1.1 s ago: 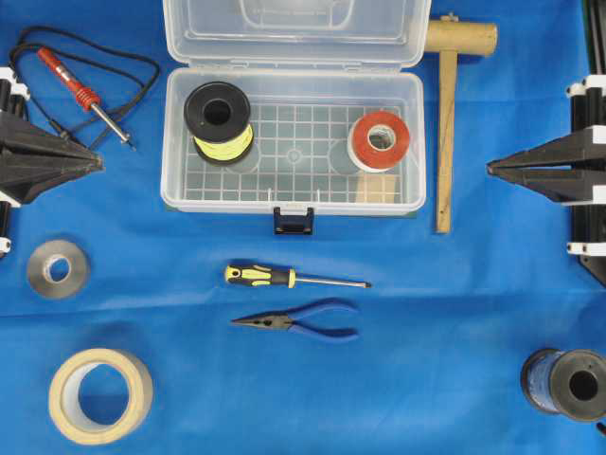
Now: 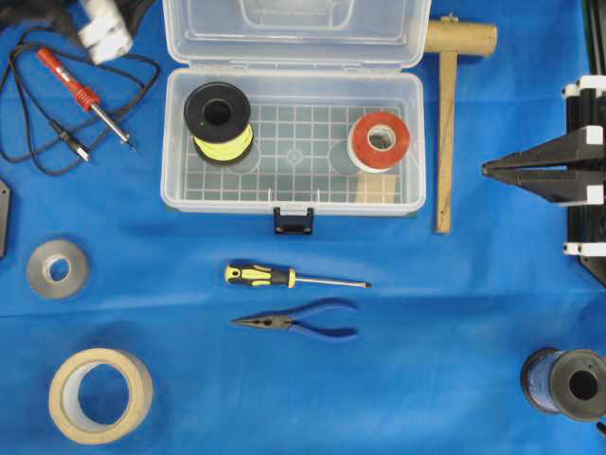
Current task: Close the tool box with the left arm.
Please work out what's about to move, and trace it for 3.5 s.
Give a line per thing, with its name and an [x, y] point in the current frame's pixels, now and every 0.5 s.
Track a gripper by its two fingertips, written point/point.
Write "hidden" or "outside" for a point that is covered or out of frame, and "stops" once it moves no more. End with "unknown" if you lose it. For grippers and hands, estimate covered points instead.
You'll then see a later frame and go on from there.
translucent plastic tool box lid: [296, 17] [296, 17] [296, 17] [297, 18] [299, 24] [298, 82] [294, 129] [294, 129]
robot's left gripper: outside outside outside outside outside/[272, 34] [236, 109]/[244, 183] [191, 211]/[180, 293] [85, 137]/[67, 229]
robot's right gripper: [536, 153]/[534, 139] [532, 156]/[531, 142] [522, 159]/[521, 146] [522, 159]/[521, 146] [522, 159]/[521, 146] [522, 159]/[521, 146] [525, 158]/[524, 145] [533, 155]/[532, 142]

